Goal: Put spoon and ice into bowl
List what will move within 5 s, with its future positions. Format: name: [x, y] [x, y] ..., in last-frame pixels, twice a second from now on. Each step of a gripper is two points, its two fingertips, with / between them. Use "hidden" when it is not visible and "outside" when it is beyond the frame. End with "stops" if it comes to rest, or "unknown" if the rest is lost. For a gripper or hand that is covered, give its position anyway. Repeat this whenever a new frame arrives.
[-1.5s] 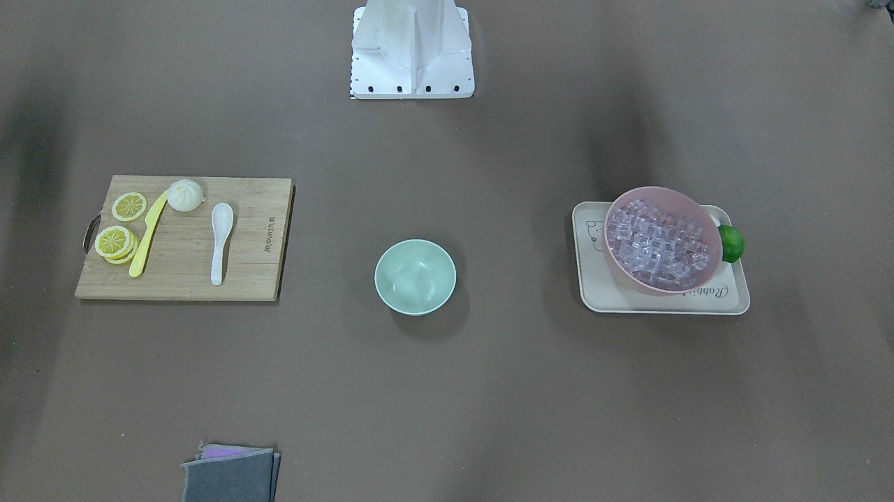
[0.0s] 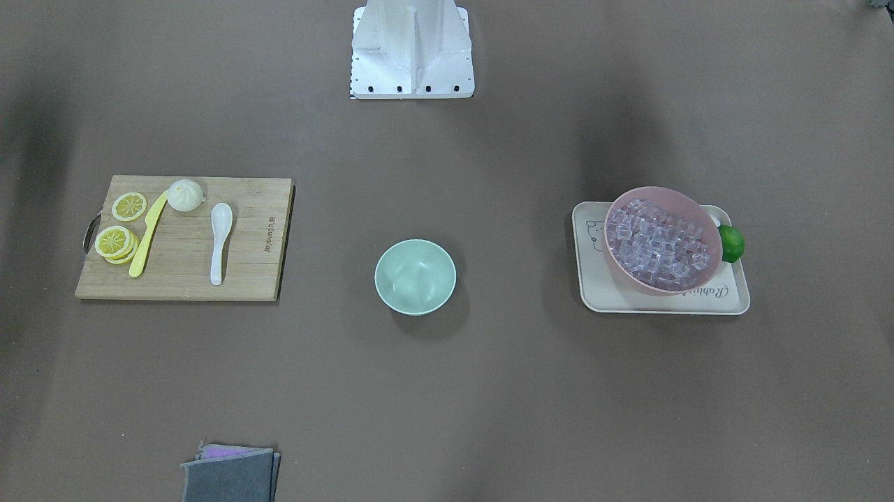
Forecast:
white ceramic spoon: [221, 240] [221, 240] [221, 240] [221, 240] [221, 240] [221, 240] [222, 240] [224, 240] [234, 240] [276, 242] [328, 247]
robot's left gripper: outside outside outside outside/[871, 176] [880, 197]/[830, 194] [843, 209]/[794, 206] [827, 221]/[777, 217] [819, 228]/[770, 224] [788, 237]/[738, 238] [736, 236]/[684, 235] [704, 229]/[653, 227]
robot's right gripper: outside outside outside [78, 224]/[21, 233] [197, 231]/[148, 237] [235, 248]/[194, 251] [230, 252]/[204, 254] [224, 252]/[215, 253] [235, 251]/[226, 252] [279, 252]/[270, 252] [328, 259]/[319, 257]

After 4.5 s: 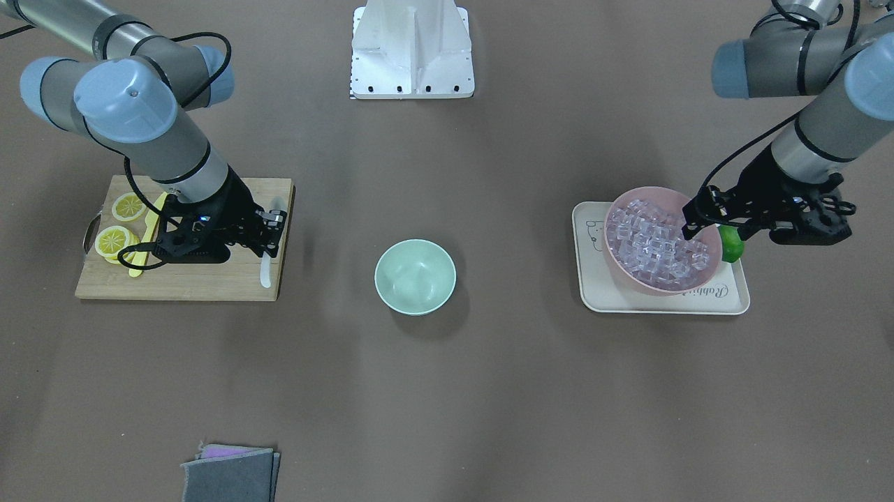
white ceramic spoon: [271, 241] [323, 246] [366, 257] [391, 281] [402, 289] [405, 289] stops
robot's left gripper: [741, 237]/[689, 236] [706, 230]/[655, 228] [694, 226]/[645, 224] [680, 219]/[632, 218] [679, 212]/[632, 212] [674, 212]/[629, 214] [668, 214]/[626, 217] [661, 218]/[628, 221] [645, 221]/[641, 222] [641, 221]/[640, 221] [655, 218]/[630, 220]
robot's right gripper: [274, 253]/[265, 253] [322, 257]/[313, 256] [367, 270]/[358, 267] [388, 301]/[380, 297] [398, 303]/[391, 298] [412, 302]/[383, 286] [392, 294]/[349, 272] [369, 289]/[325, 268] [350, 277]/[305, 256] [343, 275]/[299, 254] [335, 278]/[291, 256]

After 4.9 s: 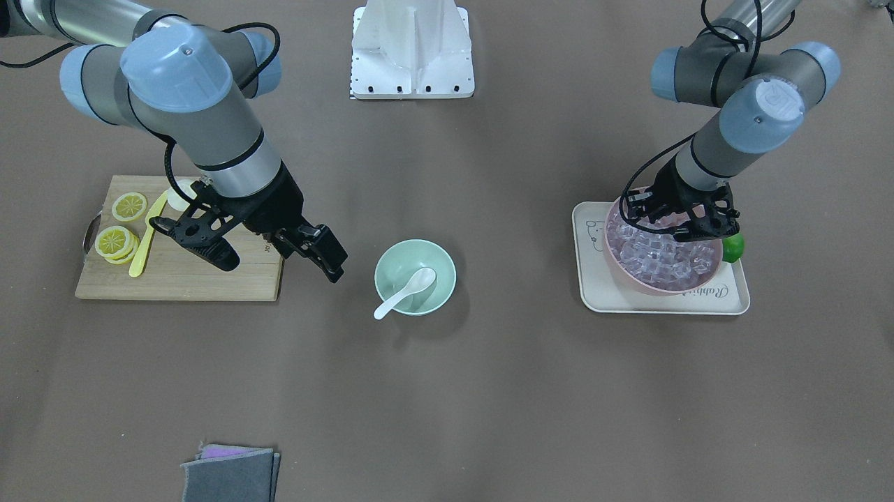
clear ice cube: [637, 213] [637, 213] [637, 213] [637, 213] [637, 214] [641, 217] [644, 221] [647, 219] [638, 202] [541, 219] [475, 242]
robot's left gripper: [648, 219]/[634, 220] [661, 216]/[629, 221] [665, 218]/[634, 226] [665, 218]/[636, 227] [662, 220]/[637, 228] [665, 223]/[639, 231] [665, 227]/[643, 234] [658, 228]/[646, 232] [645, 220]/[632, 224] [551, 218]/[538, 221] [458, 245]/[445, 249]
robot's right gripper: [336, 277]/[292, 255] [333, 278]/[289, 256] [334, 277]/[290, 255] [308, 264]/[261, 243] [211, 254]/[160, 236] [150, 248]/[99, 232] [138, 242]/[87, 226] [133, 237]/[83, 220] [106, 236]/[53, 221] [34, 230]/outside outside

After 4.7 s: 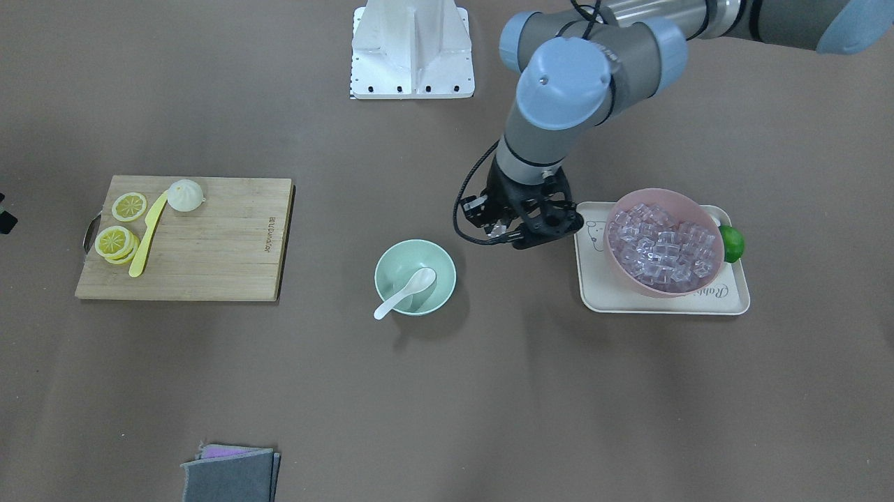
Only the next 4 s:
clear ice cube: [494, 227] [458, 255] [423, 280] stops
robot's left gripper: [503, 225]/[490, 229] [443, 256]/[429, 259] [509, 242]/[464, 249] [651, 224]/[592, 222] [844, 223]/[775, 212] outside/[888, 175] outside outside outside
robot's right gripper: [12, 226]/outside outside outside outside outside outside outside outside outside

